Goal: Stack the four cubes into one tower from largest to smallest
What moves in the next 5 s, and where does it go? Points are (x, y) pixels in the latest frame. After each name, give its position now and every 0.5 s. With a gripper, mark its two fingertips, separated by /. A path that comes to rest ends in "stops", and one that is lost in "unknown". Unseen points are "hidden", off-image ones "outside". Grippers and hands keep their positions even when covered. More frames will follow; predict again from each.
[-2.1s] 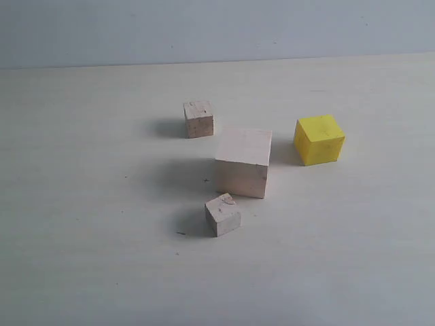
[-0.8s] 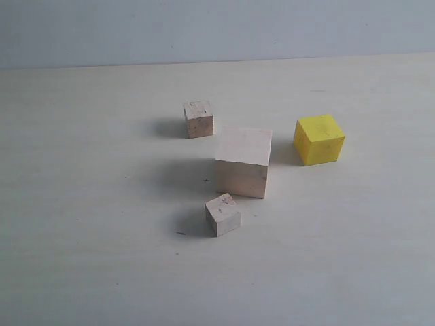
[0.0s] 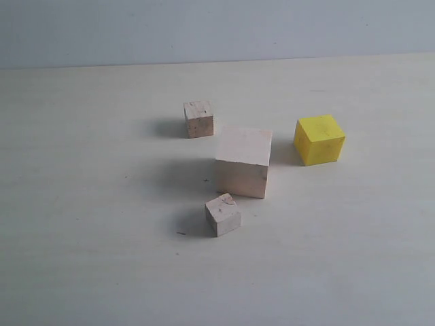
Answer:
large wooden cube: (243, 162) (243, 162) (243, 162) (243, 162) (243, 162) (240, 162) (238, 161) (236, 161) stops
robot's right gripper: outside (421, 80)/(422, 79) (367, 85)/(367, 85) (313, 133)/(313, 133) (291, 154)/(291, 154) (266, 161)/(266, 161) (258, 158)/(258, 158) (294, 114)/(294, 114) (309, 97)/(326, 90) (286, 109)/(339, 90) (292, 115)/(346, 99)

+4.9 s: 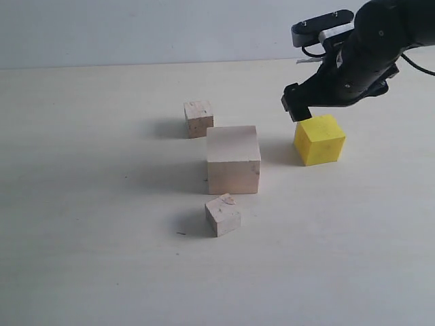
yellow cube: (319, 139) (319, 139) (327, 133) (334, 127) (326, 122) (295, 119) (268, 108) (249, 114) (246, 115) (241, 121) (238, 121)
robot's right gripper: (292, 116)/(346, 99) (292, 133)/(344, 119) (295, 143)/(338, 130) (308, 145)/(344, 134) (307, 96)/(352, 92) (266, 109)/(313, 104) (241, 98)/(290, 95) (216, 116)/(262, 111) (220, 107)/(265, 102) (219, 118)/(262, 111) (209, 118)/(252, 113)

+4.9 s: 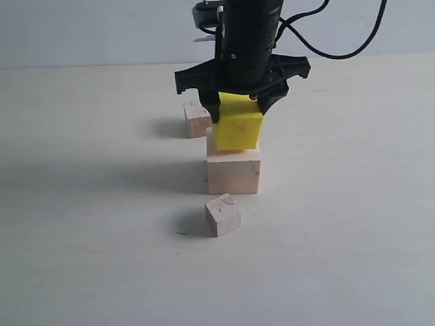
robot's right gripper: (214, 118)/(257, 113) (219, 117)/(262, 112) (216, 119)/(260, 113) (215, 125)/(258, 119) (215, 125)/(258, 119) (199, 134)/(258, 127) (212, 60)/(261, 50) (320, 68)/(320, 68) (354, 116)/(354, 116) (371, 129)/(371, 129) (386, 145)/(387, 145)

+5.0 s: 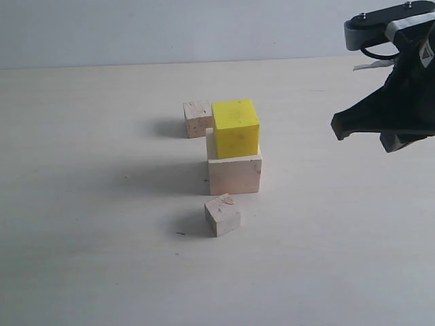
robot's left gripper: outside outside (44, 2)/(45, 2) (98, 8)/(98, 8) (131, 61)/(147, 58) (147, 86)/(181, 77) (172, 92)/(205, 82) (181, 108)/(213, 98) (183, 108)/(216, 99) (177, 108)/(211, 101) (171, 108)/(205, 104)
robot's right gripper: (386, 145)/(387, 145) (377, 142)/(377, 141) (373, 142)/(373, 142) (371, 150)/(372, 150) (368, 159)/(369, 159) (363, 157)/(364, 157) (362, 157)/(362, 156) (360, 155)/(360, 155) stops

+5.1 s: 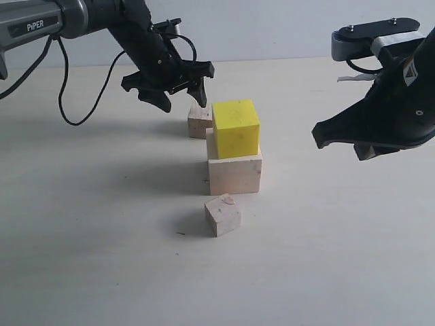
medium wooden cube: (201, 120) (201, 120) (201, 120) (201, 120) (192, 123) (158, 115) (137, 97) (152, 100) (199, 88) (223, 86) (225, 92)
robot's left gripper: (171, 108)/(205, 103) (183, 110)/(217, 106) (185, 121)/(218, 118) (187, 120)/(219, 116) (188, 122)/(215, 120) (153, 99)/(183, 104) (113, 96)/(149, 103) (146, 99)/(186, 90) (196, 91)/(237, 74) (197, 94)/(238, 77) (203, 94)/(245, 82)

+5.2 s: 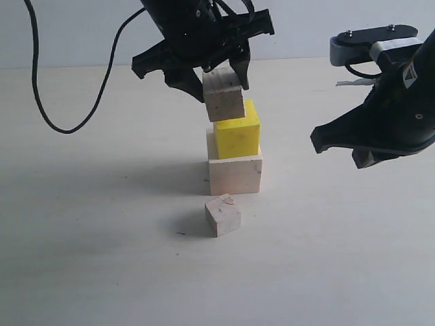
medium wooden cube: (224, 94) (230, 92) (230, 90) (231, 96) (231, 98) (233, 100) (235, 101) stops
robot's left gripper: (205, 97)/(246, 84) (212, 96)/(253, 82) (212, 94)/(252, 81) (214, 99)/(254, 86) (212, 102)/(252, 90) (216, 103)/(256, 90) (216, 103)/(258, 90) (214, 103)/(256, 90) (210, 91)/(253, 78) (160, 67)/(205, 64) (162, 63)/(163, 63)
robot's right gripper: (356, 161)/(357, 161) (356, 161)/(357, 161) (356, 161)/(357, 161) (356, 161)/(357, 161) (356, 161)/(357, 161) (356, 161)/(357, 161) (356, 161)/(356, 161) (356, 162)/(356, 162) (353, 163)/(353, 163) (347, 157)/(347, 157) (331, 161)/(331, 161)

